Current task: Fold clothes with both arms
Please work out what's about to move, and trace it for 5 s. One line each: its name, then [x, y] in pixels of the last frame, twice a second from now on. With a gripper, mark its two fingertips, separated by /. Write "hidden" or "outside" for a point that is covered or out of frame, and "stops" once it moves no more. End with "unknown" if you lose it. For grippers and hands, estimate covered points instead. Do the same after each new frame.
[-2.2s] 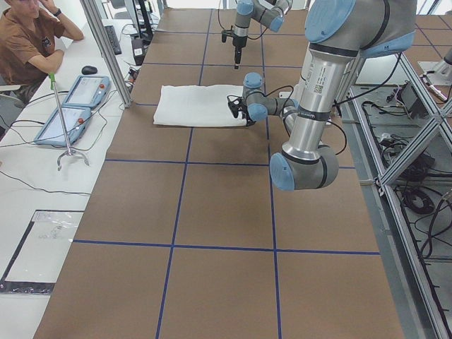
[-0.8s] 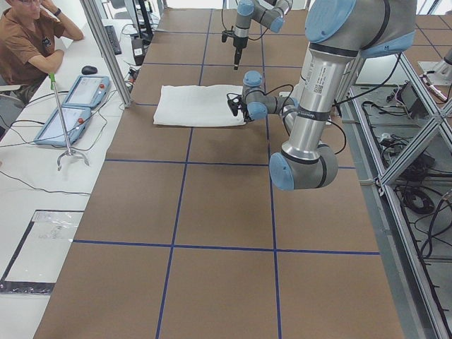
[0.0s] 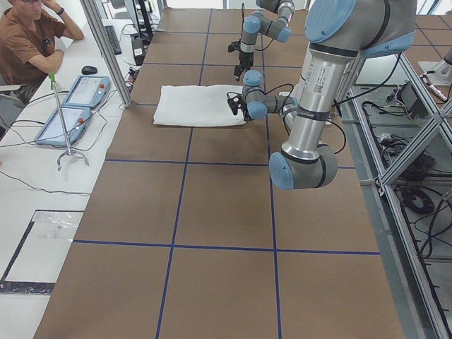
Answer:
white cloth: [202, 106] [202, 106] [202, 106] [202, 106] [202, 106] [202, 106] [202, 106] [203, 105] [204, 104] [205, 103] [222, 102]
robot's left gripper: [245, 120]/[245, 119] [245, 120]/[245, 119] [245, 120]/[245, 119] [245, 120]/[245, 119] [245, 120]/[245, 119] [245, 120]/[245, 119] [245, 120]/[245, 119] [245, 120]/[245, 119] [245, 119]/[245, 118] [248, 110]/[248, 109] [265, 100]/[265, 99]
robot's right gripper: [238, 81]/[246, 75] [239, 86]/[247, 79] [243, 92]/[251, 84] [246, 94]/[253, 85] [245, 96]/[253, 87] [245, 96]/[252, 88] [246, 95]/[250, 90] [247, 92]/[248, 92] [247, 91]/[247, 91] [249, 88]/[250, 87] [265, 80]/[265, 80]

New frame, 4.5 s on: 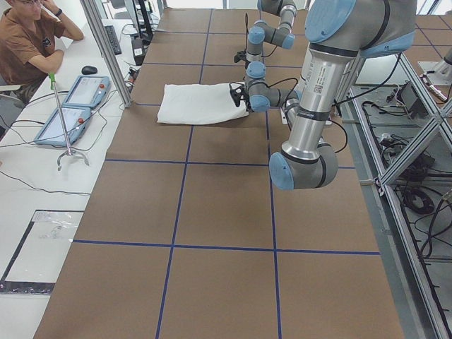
white cloth: [205, 103] [221, 102] [229, 102] [228, 103] [222, 103] [216, 103] stops
robot's left gripper: [248, 111]/[247, 110] [264, 100]/[264, 100] [277, 96]/[276, 95] [257, 99]/[257, 98] [234, 92]/[233, 92] [219, 95]/[218, 95] [209, 101]/[209, 100] [204, 106]/[204, 106] [204, 107]/[202, 103] [203, 111]/[194, 97] [196, 120]/[189, 105]
robot's right gripper: [249, 88]/[249, 88] [264, 80]/[264, 80] [271, 77]/[271, 77] [252, 75]/[252, 75] [234, 70]/[234, 70] [220, 69]/[220, 68] [209, 78]/[210, 78] [207, 79]/[207, 79] [205, 80]/[208, 78] [202, 79]/[212, 75] [209, 84]/[217, 79]

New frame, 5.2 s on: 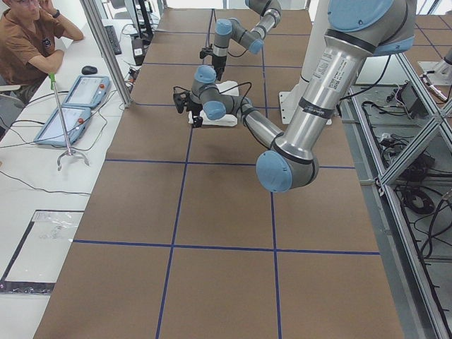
robot's left gripper: [194, 127]/[188, 112] [186, 141]/[183, 125] [184, 141]/[181, 126] [185, 141]/[181, 125] [183, 139]/[180, 123] [168, 147]/[170, 129] [148, 186]/[160, 168] [150, 213]/[164, 193] [158, 223]/[171, 202] [170, 233]/[180, 211] [176, 247]/[187, 223]
robot's right gripper: [213, 88]/[219, 81] [214, 101]/[215, 91] [207, 108]/[207, 97] [193, 106]/[194, 96] [181, 93]/[182, 83] [173, 50]/[174, 41] [187, 18]/[185, 10] [204, 10]/[202, 3] [216, 7]/[215, 1] [222, 8]/[223, 2] [227, 8]/[229, 3]

